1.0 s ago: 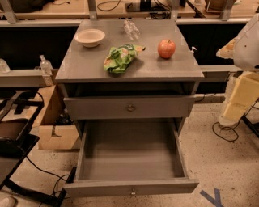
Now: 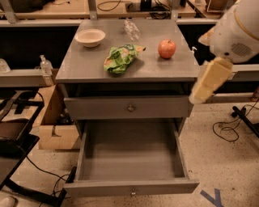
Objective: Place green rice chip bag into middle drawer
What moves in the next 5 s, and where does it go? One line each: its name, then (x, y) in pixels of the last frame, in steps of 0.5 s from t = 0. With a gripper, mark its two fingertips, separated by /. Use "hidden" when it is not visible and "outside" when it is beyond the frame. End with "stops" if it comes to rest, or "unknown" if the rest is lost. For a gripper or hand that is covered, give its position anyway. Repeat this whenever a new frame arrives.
green rice chip bag: (122, 58) (122, 58) (122, 58) (122, 58) (122, 58) (122, 58) (122, 58) (122, 58) (122, 58) (122, 57) (124, 53)
robot gripper with yellow fingers: (195, 100)/(200, 40) (169, 84)/(182, 33) (144, 68)/(165, 25) (131, 68)/(149, 28) (119, 66)/(132, 30) (112, 66)/(124, 33) (109, 66)/(120, 36) (112, 68)/(120, 44) (114, 67)/(119, 54) (115, 66)/(118, 59) (117, 62)/(120, 57)

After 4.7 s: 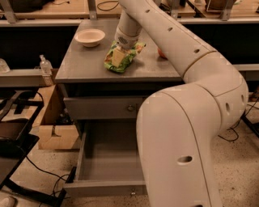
green rice chip bag: (122, 56) (125, 51) (128, 46) (135, 54) (153, 92) (158, 106) (155, 118) (148, 135) (139, 143) (133, 145) (134, 144)
robot gripper with yellow fingers: (115, 66)/(118, 61) (119, 61)/(121, 55) (123, 55)/(124, 50) (131, 62)/(133, 57) (150, 99)/(151, 94) (155, 113)/(156, 108) (153, 124)/(153, 119) (147, 141)/(147, 136) (138, 148)/(138, 143) (132, 149)/(132, 144) (133, 149)/(132, 140)

